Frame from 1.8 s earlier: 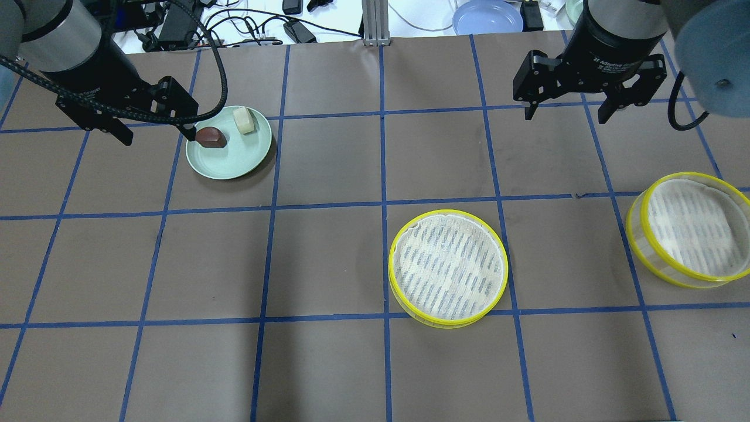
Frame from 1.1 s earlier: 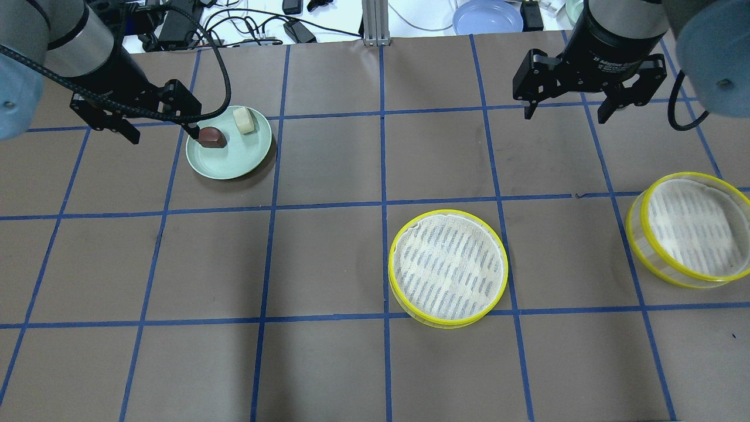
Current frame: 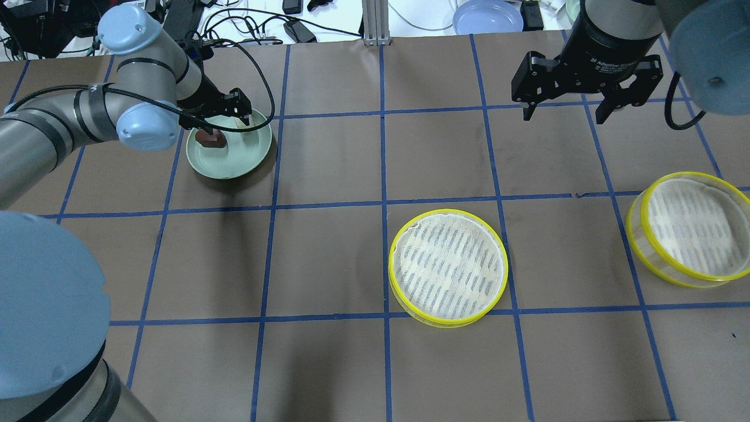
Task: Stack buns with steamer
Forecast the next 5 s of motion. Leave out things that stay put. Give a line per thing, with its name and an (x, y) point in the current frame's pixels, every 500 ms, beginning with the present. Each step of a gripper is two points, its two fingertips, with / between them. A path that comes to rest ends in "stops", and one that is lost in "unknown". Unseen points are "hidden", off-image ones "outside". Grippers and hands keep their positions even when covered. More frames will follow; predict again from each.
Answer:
white bun: (244, 121) (244, 121) (244, 121) hidden hidden hidden (380, 177) (420, 228) (420, 251) (420, 274) (420, 282)
yellow-rimmed steamer tray: (691, 230) (691, 230) (691, 230) (691, 230) (691, 230) (697, 226) (710, 212) (717, 193) (680, 197) (643, 202) (604, 211)
robot's left gripper: (212, 131)/(247, 122) (227, 132)/(256, 123) (234, 132)/(255, 125) (244, 126)/(246, 125) (250, 119)/(252, 118) (310, 138)/(311, 137) (385, 179)/(387, 179) (433, 236)/(435, 235) (447, 260)/(450, 258) (424, 248)/(459, 231) (405, 234)/(450, 212)
robot's right gripper: (530, 116)/(597, 119) (550, 114)/(617, 115) (677, 131)/(738, 126) (743, 181)/outside (745, 213)/outside outside outside outside outside (710, 196)/(715, 196) (675, 199)/(680, 199)

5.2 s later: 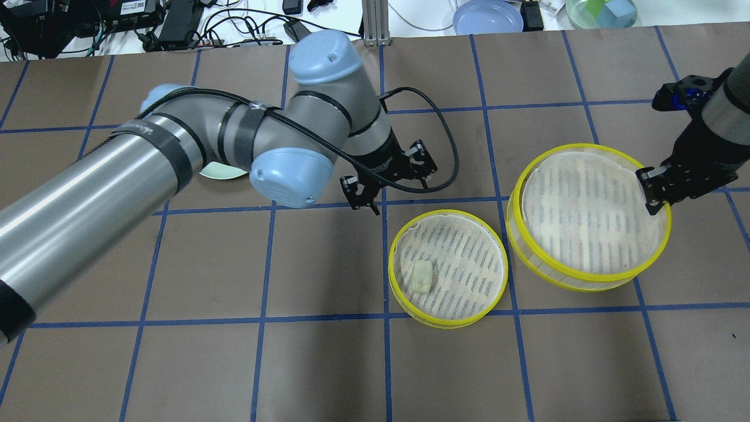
brown bun: hidden hidden (211, 137) (211, 137) (211, 137) (211, 137) (212, 138) (212, 136) (222, 126) (277, 124) (344, 151)
yellow-rimmed steamer tray: (588, 217) (517, 236) (465, 248) (454, 256) stops
robot's left gripper: (377, 209)/(421, 188) (255, 156)/(299, 148) (205, 138)/(250, 134) (203, 123)/(243, 127) (200, 124)/(236, 132) (199, 126)/(232, 136) (205, 132)/(230, 140) (211, 134)/(218, 136) (218, 120)/(224, 121) (274, 114)/(279, 113) (360, 139)/(365, 137)
robot's right gripper: (653, 210)/(658, 210) (581, 230)/(586, 230) (527, 239)/(532, 238) (515, 246)/(519, 246) (513, 244)/(517, 243) (513, 246)/(517, 245) (497, 226)/(536, 219) (506, 138)/(565, 130) (527, 88)/(594, 87) (529, 78)/(596, 79) (529, 80)/(597, 80)

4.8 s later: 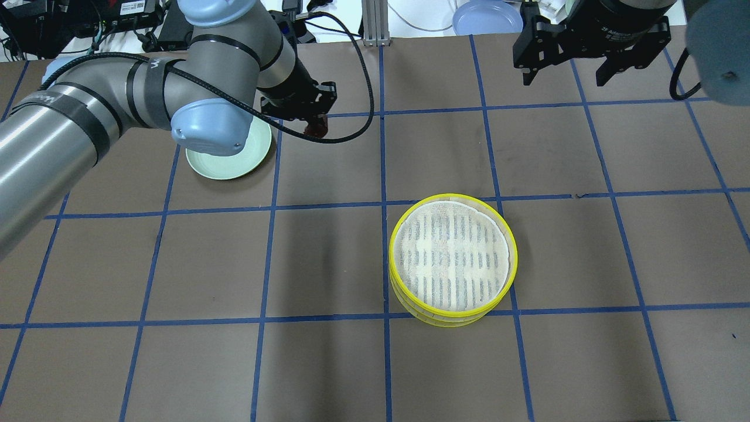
brown bun: (315, 128) (380, 180) (441, 229) (428, 223) (421, 223) stops
robot's left gripper: (317, 123)/(322, 122) (411, 168)/(416, 166) (437, 226)/(448, 220) (427, 238)/(467, 215) (368, 187)/(417, 166) (238, 124)/(292, 113) (162, 108)/(221, 106) (153, 119)/(214, 118) (154, 133)/(215, 132) stops

